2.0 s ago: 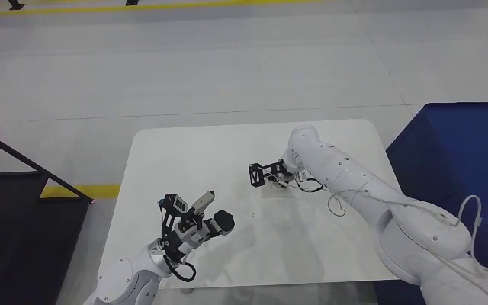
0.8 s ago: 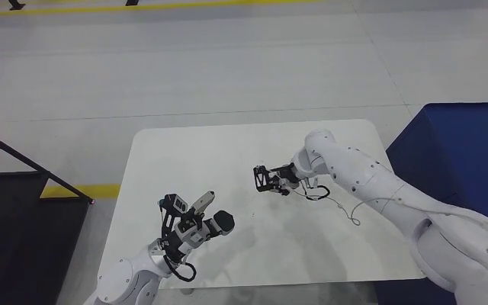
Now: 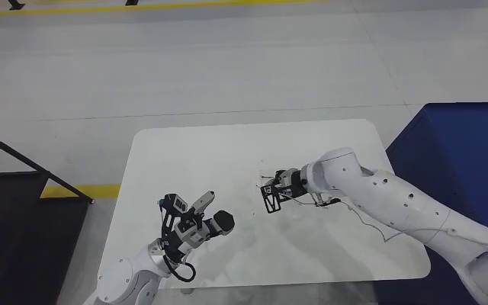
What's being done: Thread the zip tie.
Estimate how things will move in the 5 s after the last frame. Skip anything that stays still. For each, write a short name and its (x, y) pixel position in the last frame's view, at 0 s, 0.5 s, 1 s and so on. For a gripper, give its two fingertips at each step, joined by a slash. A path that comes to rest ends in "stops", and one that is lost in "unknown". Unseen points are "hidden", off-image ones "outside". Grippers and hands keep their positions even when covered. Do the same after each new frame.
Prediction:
black zip tie: (268, 189) (268, 197) (266, 212) (265, 227) (260, 232) (258, 228) (249, 207) (248, 208) (249, 228) (247, 217) (248, 220)
robot's left gripper: (232, 217)/(211, 191) (232, 217)/(211, 191) (233, 217)/(211, 191) (246, 260)/(232, 203) (257, 239)/(253, 224) (254, 230)/(254, 229) (241, 215)/(241, 214) (241, 216)/(240, 215) (239, 234)/(239, 233) (239, 218)/(239, 218) (240, 220)/(240, 220)
robot's right gripper: (268, 189)/(268, 188) (267, 198)/(267, 197) (268, 221)/(268, 220) (260, 229)/(260, 228) (256, 237)/(255, 236) (257, 234)/(257, 232) (285, 248)/(266, 186) (287, 247)/(267, 182) (287, 247)/(267, 182) (266, 254)/(249, 204) (253, 231)/(248, 215)

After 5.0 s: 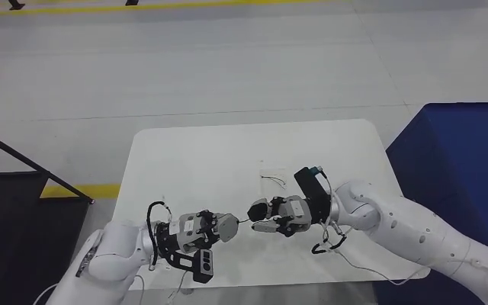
black zip tie: (248, 220) (250, 223) (250, 216) (251, 208) (251, 212) (253, 231) (255, 242) hidden hidden (307, 232) hidden
robot's left gripper: (240, 220)/(240, 220) (242, 223)/(242, 223) (243, 220)/(243, 219) (241, 218)/(241, 218) (210, 219)/(208, 179) (218, 212)/(195, 169) stops
robot's right gripper: (253, 231)/(248, 215) (251, 227)/(247, 217) (246, 224)/(246, 223) (246, 223)/(246, 222) (251, 202)/(251, 201) (257, 231)/(257, 231) outside outside outside (317, 239)/(315, 238) outside

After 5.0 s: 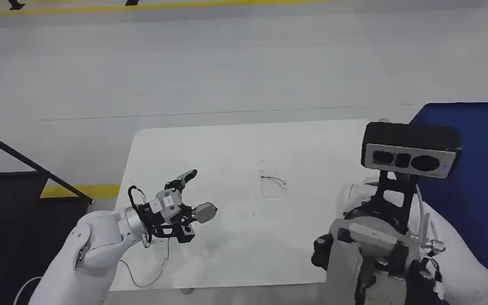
black zip tie: hidden hidden (297, 208) (309, 193) (329, 169) (345, 149) (345, 149) (343, 148) (341, 150) (339, 154) (337, 158)
robot's left gripper: (218, 211)/(195, 169) (218, 211)/(195, 169) (218, 211)/(195, 169) (218, 211)/(195, 169) (222, 210)/(197, 164) (279, 189)/(279, 150) (283, 190)/(288, 153) (259, 165)/(293, 143) (240, 174)/(279, 163) (253, 182)/(272, 177) (264, 186)/(265, 185)
robot's right gripper: outside outside outside (324, 153)/(324, 153) (342, 150)/(342, 150) (342, 150)/(342, 150) (342, 150)/(342, 150) (342, 150)/(342, 150) (336, 155)/(336, 155) (334, 158)/(334, 158) (334, 158)/(334, 158)

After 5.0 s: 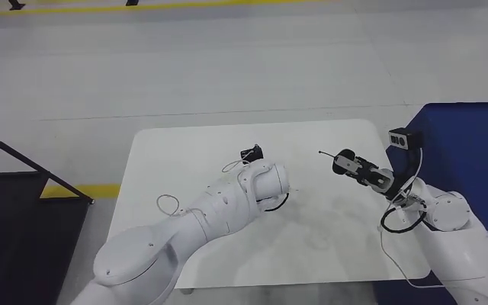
clear bag of zip ties: hidden hidden hidden (274, 197) (267, 201) stops
robot's left gripper: (264, 186)/(265, 185) (274, 184)/(274, 184) (267, 187)/(267, 187) (262, 197)/(263, 197) (252, 203)/(253, 203) (238, 180)/(277, 182) (244, 177)/(289, 171) (261, 190)/(299, 164) (261, 190)/(299, 164) (260, 196)/(286, 160) (261, 197)/(291, 165)

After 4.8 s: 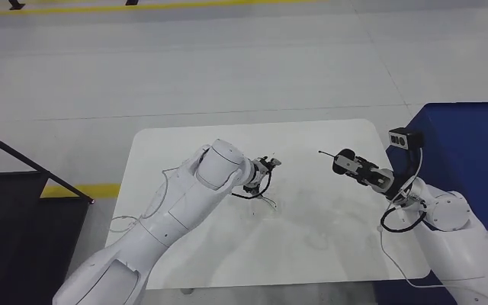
robot's left gripper: (257, 194)/(282, 159) (263, 181)/(302, 163) (266, 170)/(309, 186) (271, 163)/(308, 194) (271, 164)/(284, 212) (280, 174)/(279, 214) (283, 192)/(283, 192) (276, 204)/(276, 204) stops

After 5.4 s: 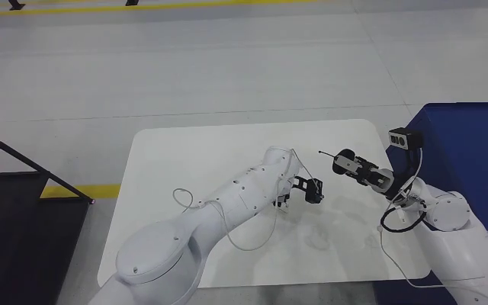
robot's left gripper: (280, 199)/(280, 199) (278, 194)/(276, 201) (278, 199)/(278, 200) (279, 199)/(277, 204) (277, 201)/(277, 202) (280, 199)/(280, 200) (281, 199)/(281, 200) (279, 199)/(279, 199) (268, 197)/(268, 197) stops

